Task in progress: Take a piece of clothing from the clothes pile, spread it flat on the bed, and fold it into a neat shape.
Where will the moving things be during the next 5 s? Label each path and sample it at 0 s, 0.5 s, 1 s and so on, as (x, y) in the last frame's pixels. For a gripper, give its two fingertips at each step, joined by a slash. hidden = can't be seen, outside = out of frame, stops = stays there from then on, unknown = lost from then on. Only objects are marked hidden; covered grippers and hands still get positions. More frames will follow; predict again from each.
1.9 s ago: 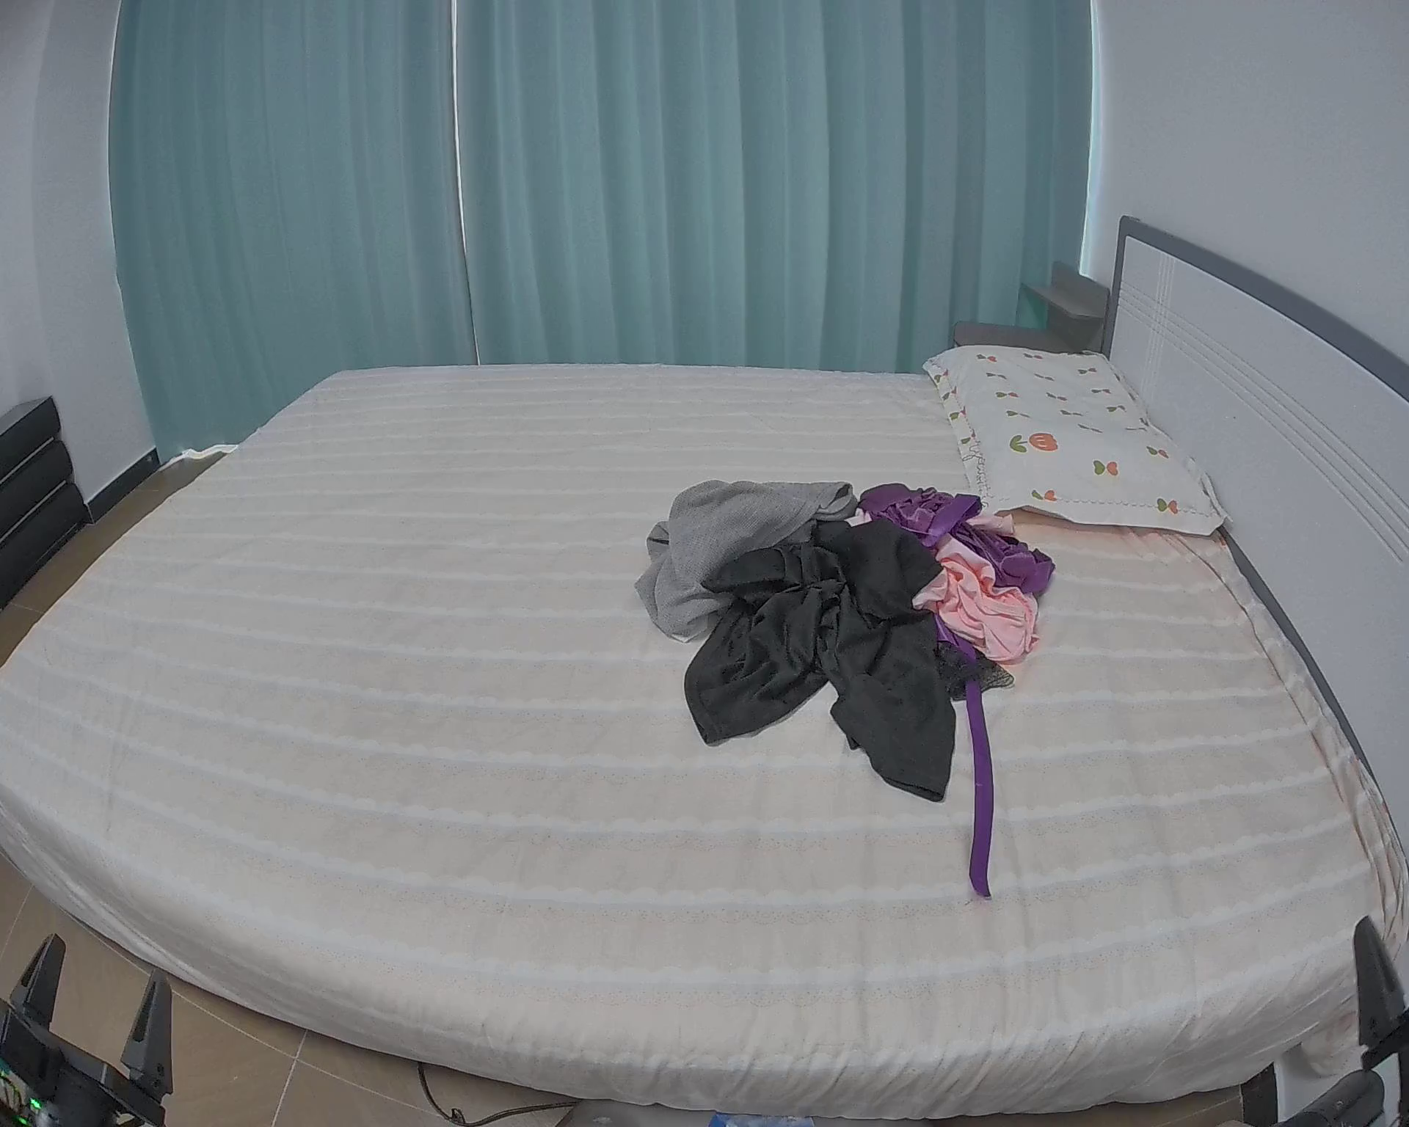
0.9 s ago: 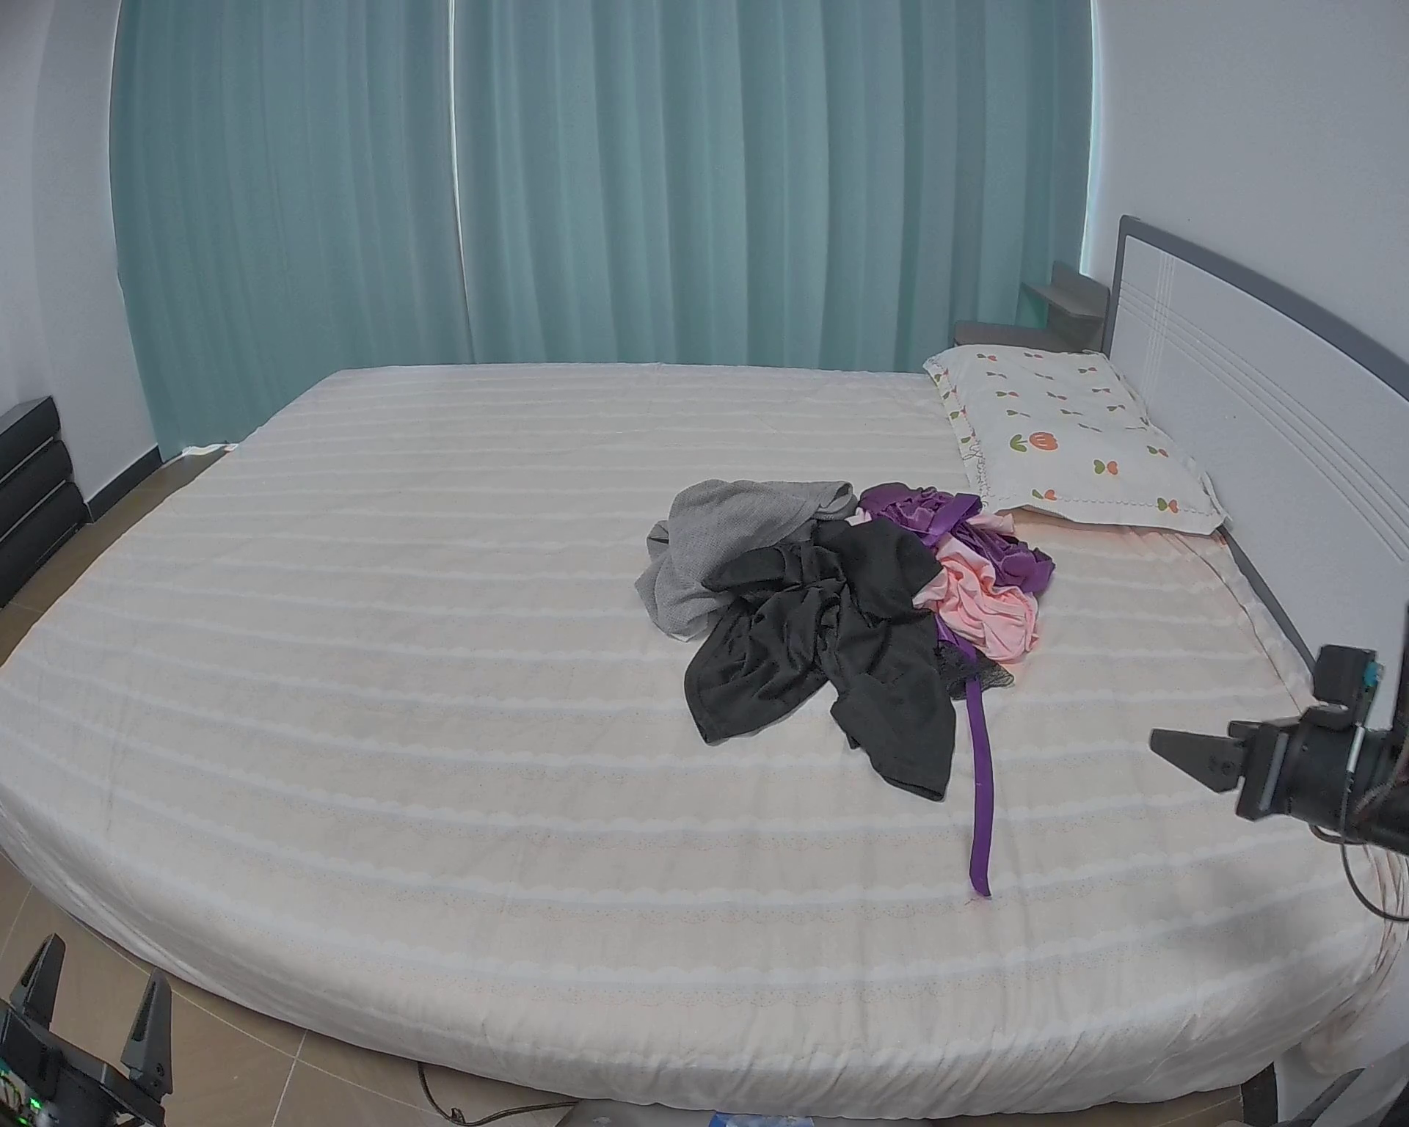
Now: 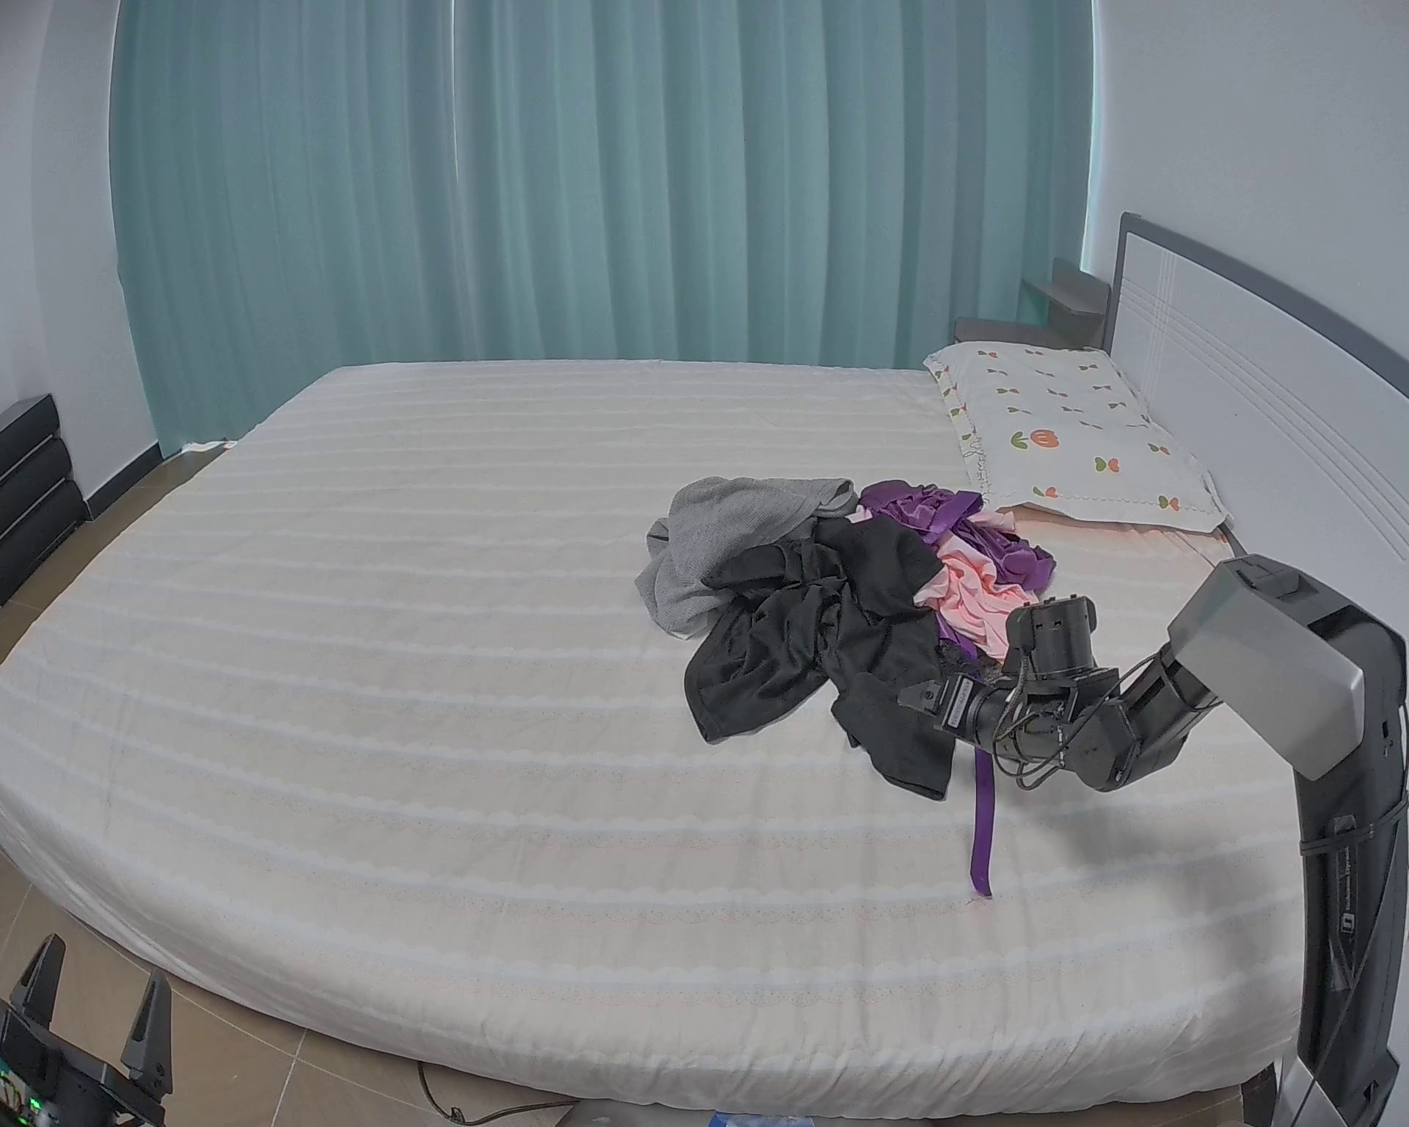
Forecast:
black T-shirt: (830, 645) (830, 645) (831, 643) (832, 641) (830, 641) (872, 627) (921, 630) (925, 632) (922, 630) (920, 626) (920, 618)
robot's left gripper: (64, 941)/(161, 977) (64, 941)/(161, 977) (64, 941)/(161, 977) (63, 941)/(161, 977) (63, 941)/(161, 977) (63, 941)/(161, 977) (93, 944)/(195, 1002) (46, 868)/(122, 924) (181, 822)/(275, 858) (386, 830)/(490, 862) (599, 816)/(702, 844)
robot's right gripper: (907, 701)/(979, 734) (881, 729)/(953, 761) (907, 750)/(914, 753) (905, 747)/(909, 750) (933, 690)/(936, 693) (990, 504)/(993, 508) (1041, 404)/(1043, 408) (1035, 404)/(1037, 408) (1025, 409)/(1027, 413) (1028, 381)/(1030, 385) (1024, 360)/(1026, 364)

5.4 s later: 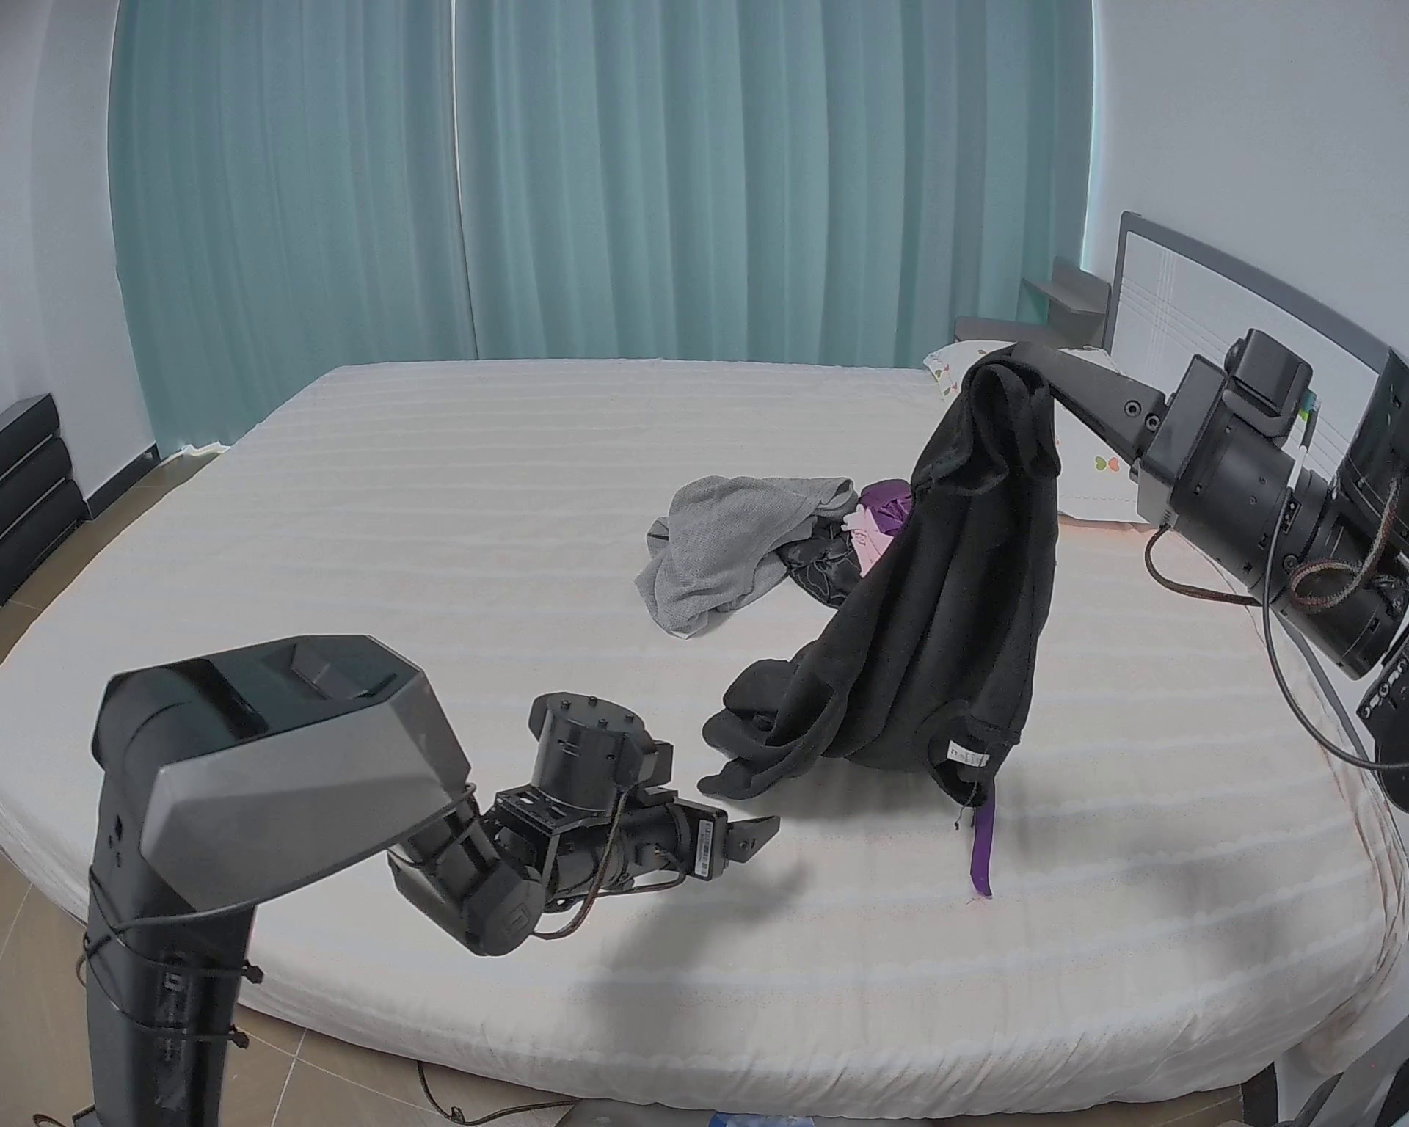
black T-shirt: (920, 612) (920, 621) (910, 662) (882, 655) (834, 701) (797, 755) (787, 750) (782, 741) (827, 738) (870, 746) (881, 748)
robot's left gripper: (670, 798)/(767, 822) (715, 778)/(766, 787) (697, 825)/(703, 825) (601, 651)/(607, 649) (550, 560)/(556, 555) (599, 707)/(604, 703) (606, 746)/(611, 742) (599, 723)/(603, 718) (596, 719)/(601, 714) (592, 713)/(597, 709) (586, 702)/(590, 697)
robot's right gripper: (1019, 360)/(1021, 365) (1019, 372)/(1021, 376) (1023, 402)/(1025, 406) (999, 408)/(1002, 412) (972, 489)/(975, 492) (923, 652)/(927, 655) (924, 696)/(928, 698) (922, 699)/(926, 701) (939, 679)/(942, 681) (949, 667)/(953, 669) (950, 664)/(954, 667)

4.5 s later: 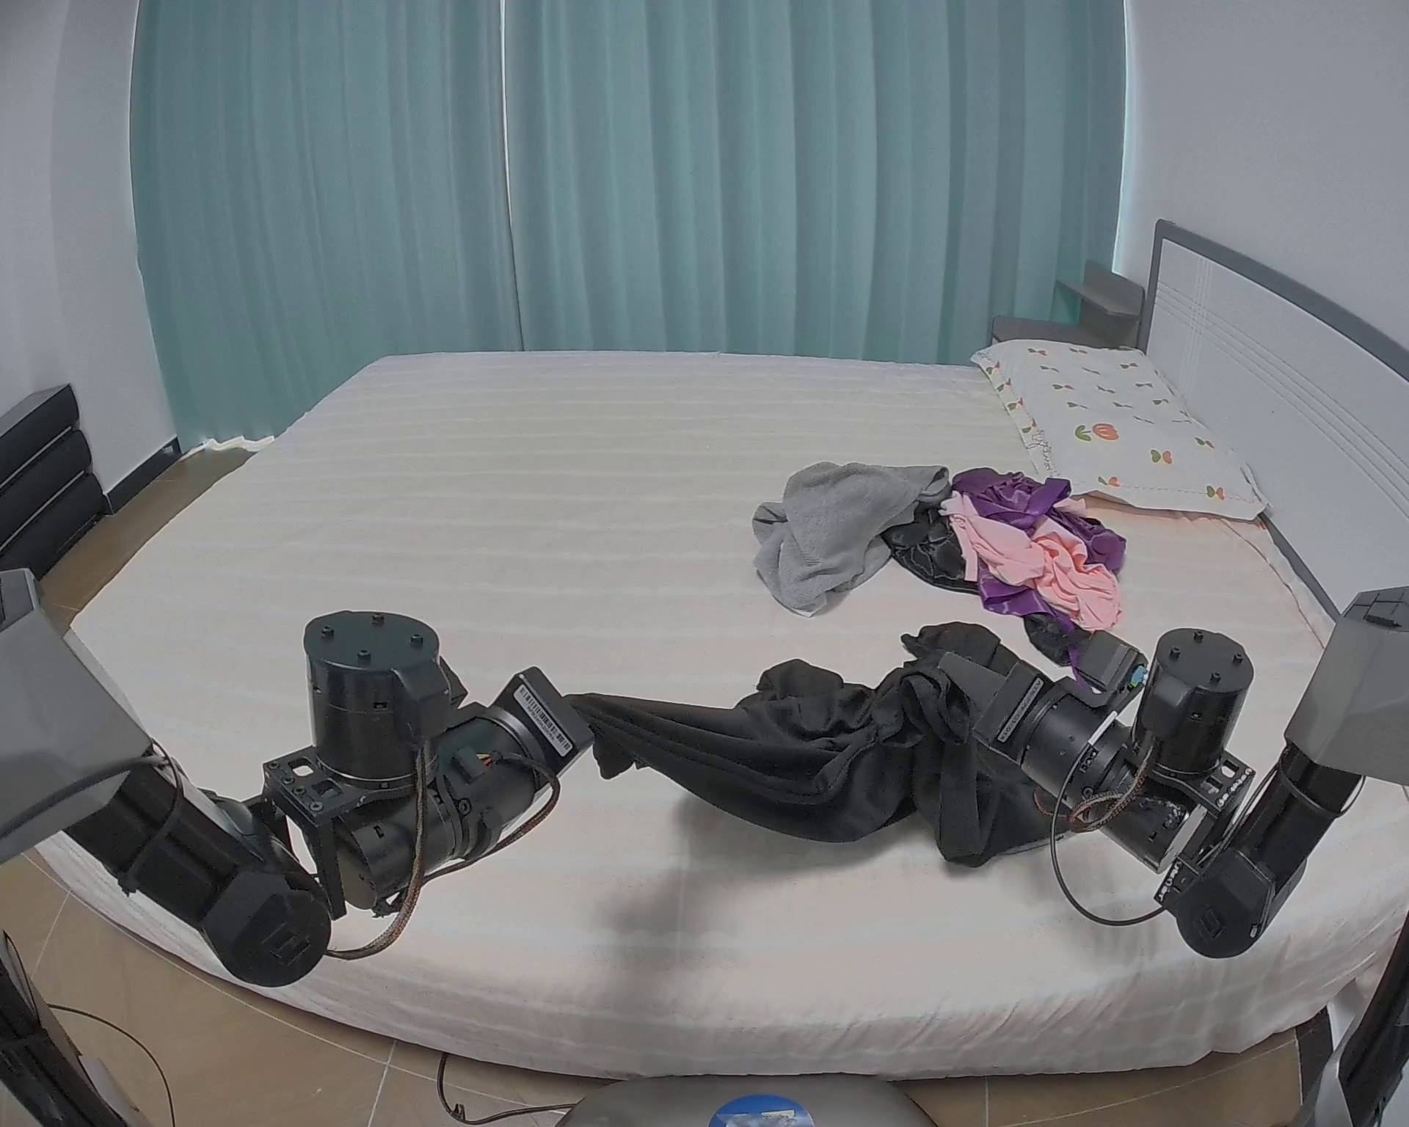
black T-shirt: (870, 746) (881, 748) (878, 751) (878, 760) (878, 770) (878, 779) (856, 753) (828, 663) (819, 639) (820, 726) (799, 805)
robot's left gripper: (592, 713)/(597, 709) (586, 702)/(590, 697) (583, 696)/(588, 691) (584, 697)/(588, 692) (560, 716)/(565, 711) (545, 730)/(550, 725) (485, 697)/(490, 692) (430, 458)/(435, 451) (520, 429)/(525, 423) (577, 499)/(582, 494) (600, 615)/(604, 611)
robot's right gripper: (949, 667)/(953, 669) (950, 664)/(954, 667) (956, 655)/(960, 658) (961, 655)/(964, 658) (976, 680)/(979, 683) (1034, 688)/(1036, 690) (1168, 610)/(1170, 613) (1300, 308)/(1301, 314) (1161, 301)/(1164, 306) (1071, 404)/(1075, 408) (1027, 550)/(1030, 553)

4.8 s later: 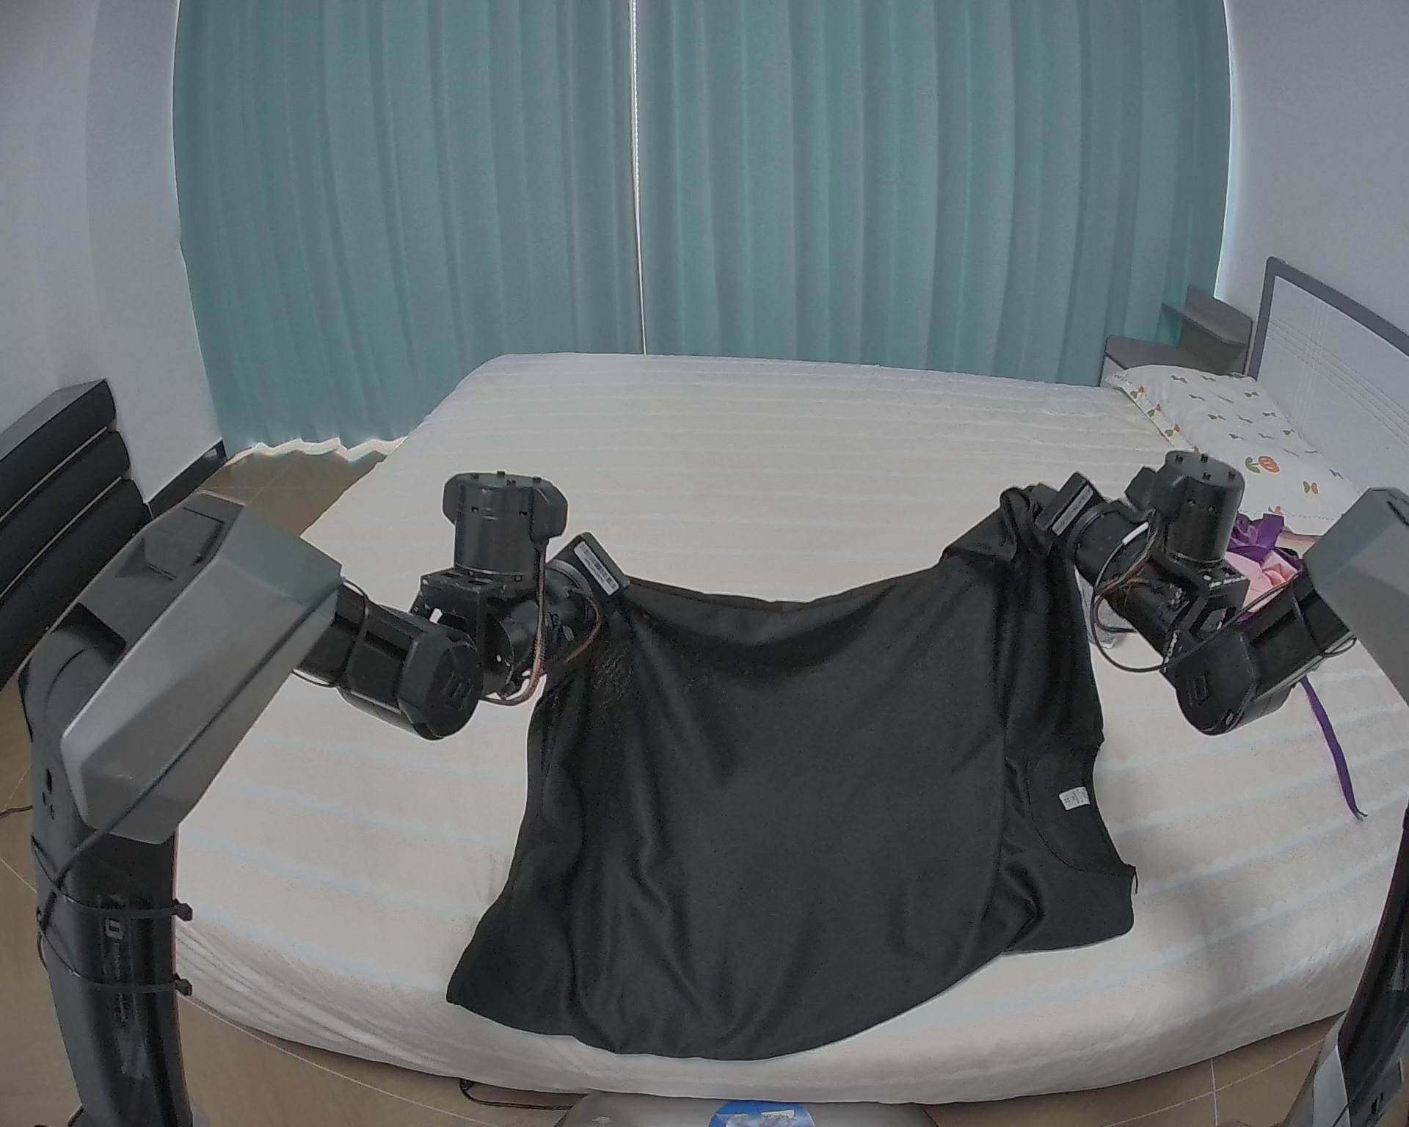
black T-shirt: (801, 792) (796, 824) (793, 850) (793, 850) (793, 850) (793, 850) (795, 845) (799, 839) stops
robot's left gripper: (593, 587)/(597, 583) (586, 678)/(623, 650) (535, 718)/(585, 642) (481, 755)/(521, 671) (508, 781)/(545, 695) stops
robot's right gripper: (1037, 502)/(1041, 505) (992, 601)/(1031, 635) (983, 648)/(1031, 705) (977, 675)/(1027, 736) (954, 692)/(1007, 752) (948, 695)/(1000, 753) (974, 703)/(981, 710) (984, 603)/(987, 607) (988, 569)/(1000, 582) (991, 602)/(1043, 647) (1009, 634)/(1062, 674)

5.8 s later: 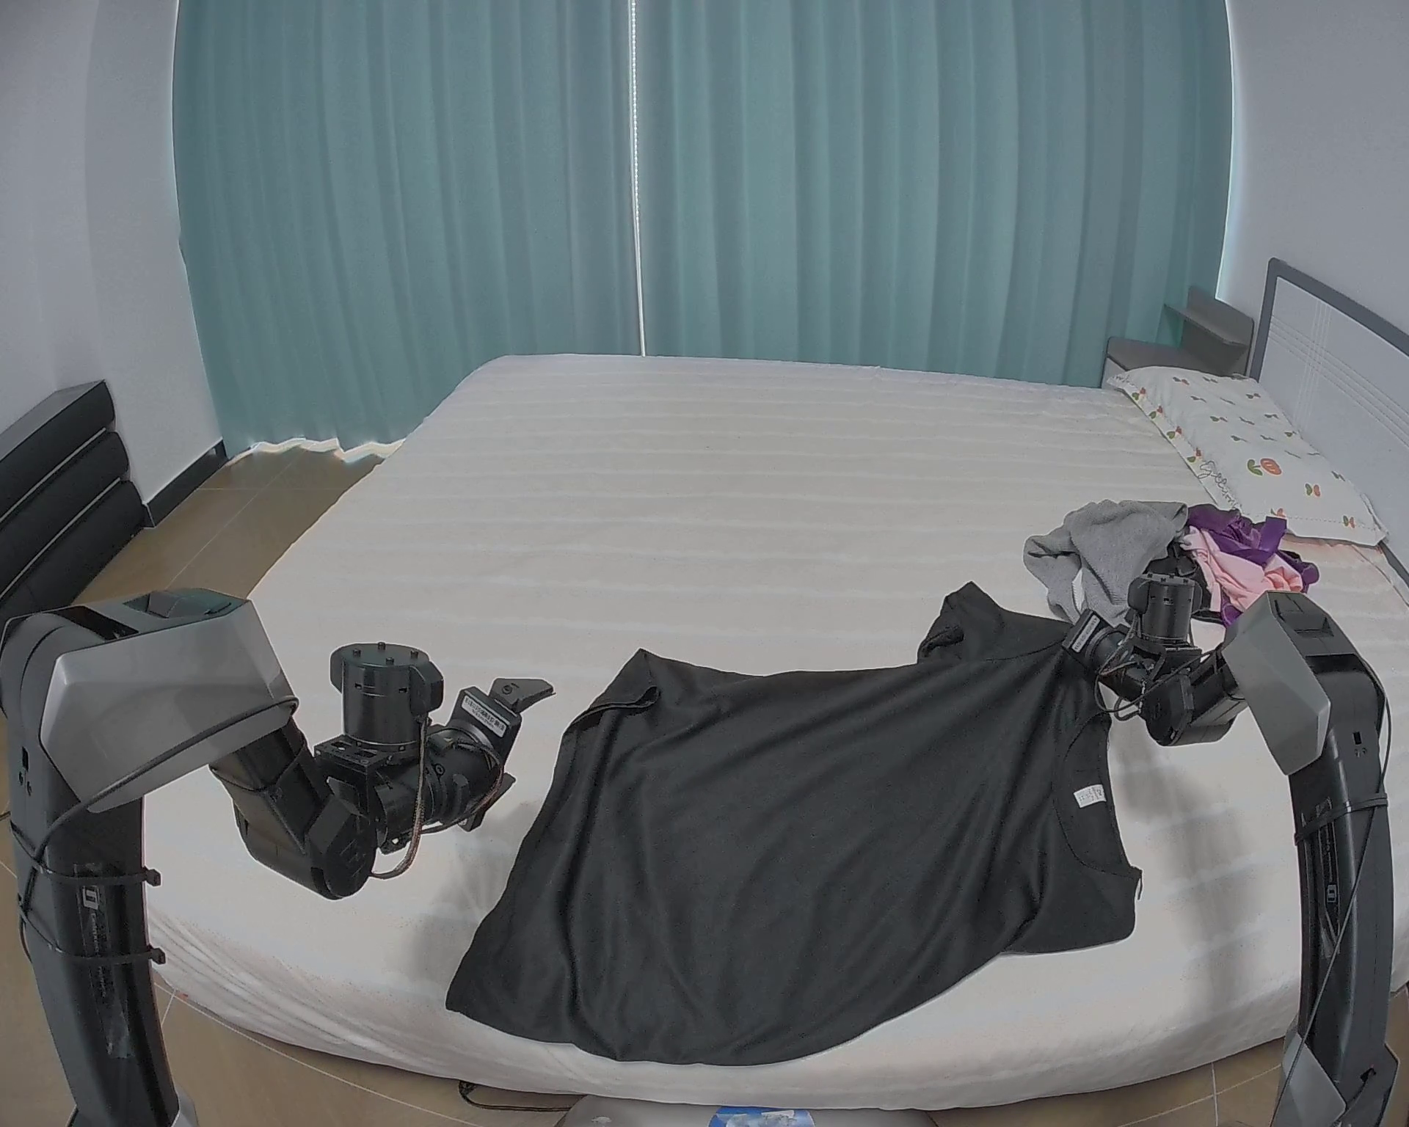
robot's left gripper: (510, 778)/(548, 692) (509, 776)/(546, 690) (533, 733)/(576, 650) (654, 721)/(713, 648) (657, 702)/(713, 633) (639, 706)/(696, 642) (507, 648)/(550, 579) (495, 647)/(536, 577) (550, 676)/(602, 613) (574, 664)/(583, 654) (550, 613)/(553, 609)
robot's right gripper: (1073, 641)/(1076, 644) (1055, 635)/(1099, 688) (1073, 672)/(1103, 743) (1071, 668)/(1090, 743) (1062, 688)/(1082, 761) (1062, 691)/(1082, 764) (1062, 694)/(1082, 767) (1058, 696)/(1079, 769) (1057, 696)/(1079, 769) (1060, 689)/(1081, 761) (1050, 651)/(1086, 716)

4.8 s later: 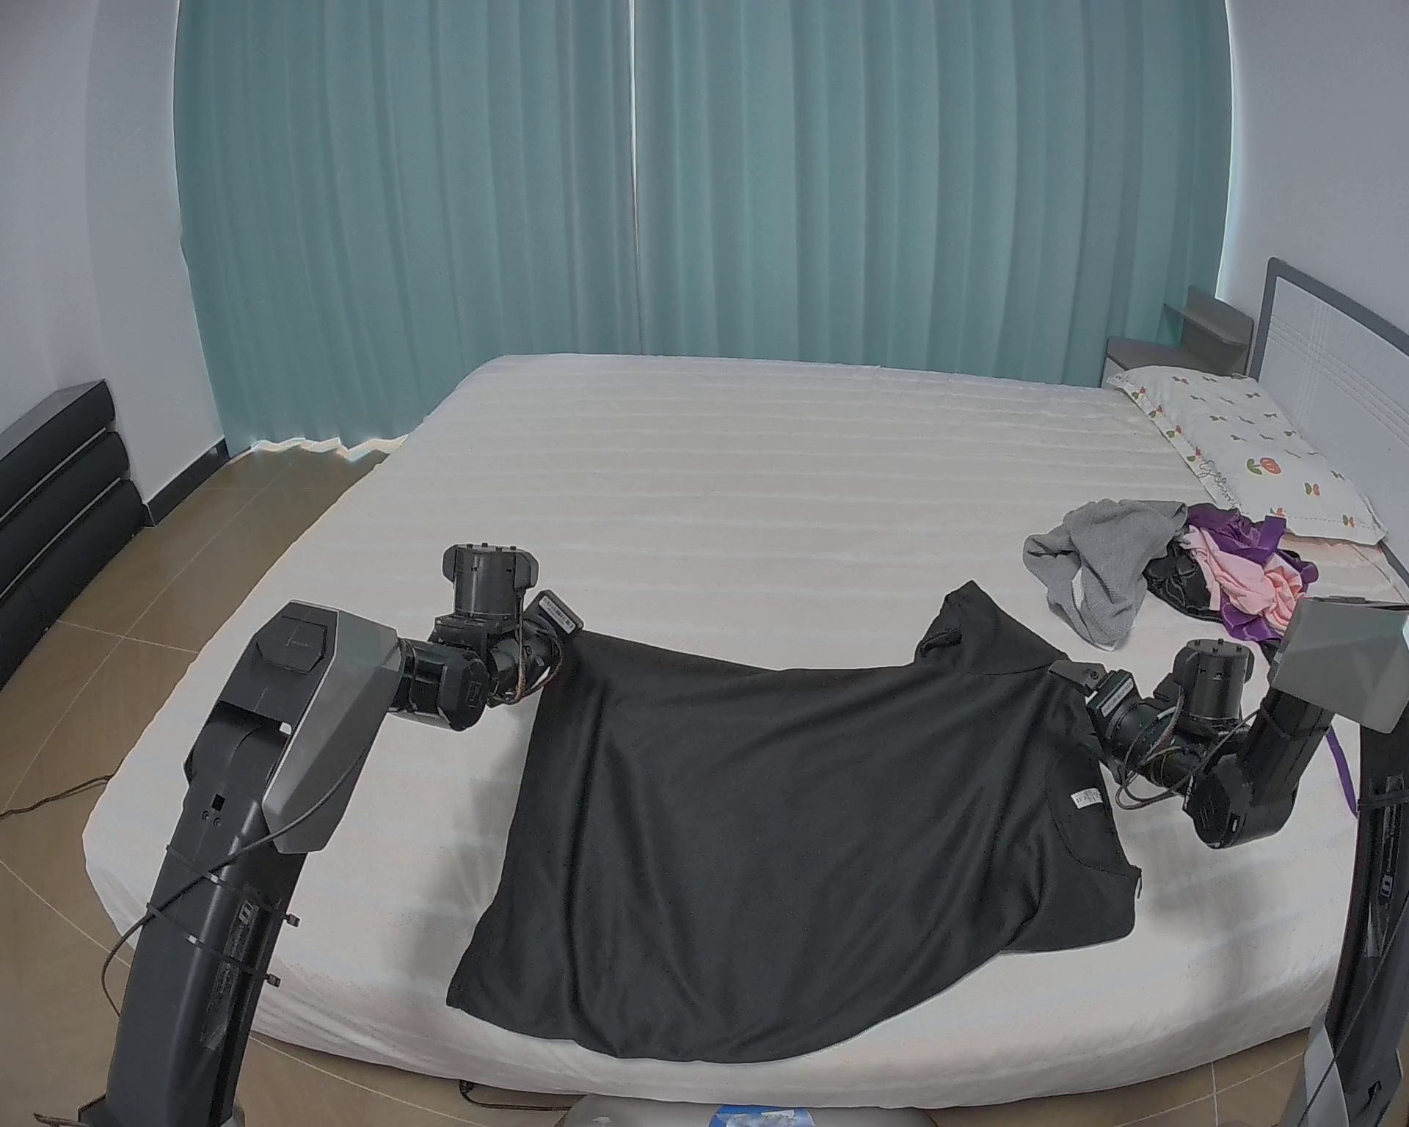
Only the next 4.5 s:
black T-shirt: (786, 823) (783, 813) (779, 803) (779, 792) (786, 767) (793, 748) (794, 770) stops
robot's left gripper: (560, 638)/(563, 634) (533, 587)/(536, 583) (506, 571)/(509, 568) (508, 573)/(510, 570) (512, 554)/(515, 551) (518, 565)/(520, 561) (512, 638)/(559, 577) (472, 655)/(522, 587) (432, 744)/(487, 668) (456, 872)/(506, 789)
robot's right gripper: (1055, 674)/(1085, 742) (1033, 624)/(1080, 682) (1013, 621)/(1065, 665) (1014, 651)/(1019, 655) (1062, 594)/(1065, 597) (1066, 573)/(1069, 575) (1035, 599)/(1081, 640) (1065, 607)/(1108, 659) (1096, 683)/(1137, 741) (1107, 787)/(1142, 846)

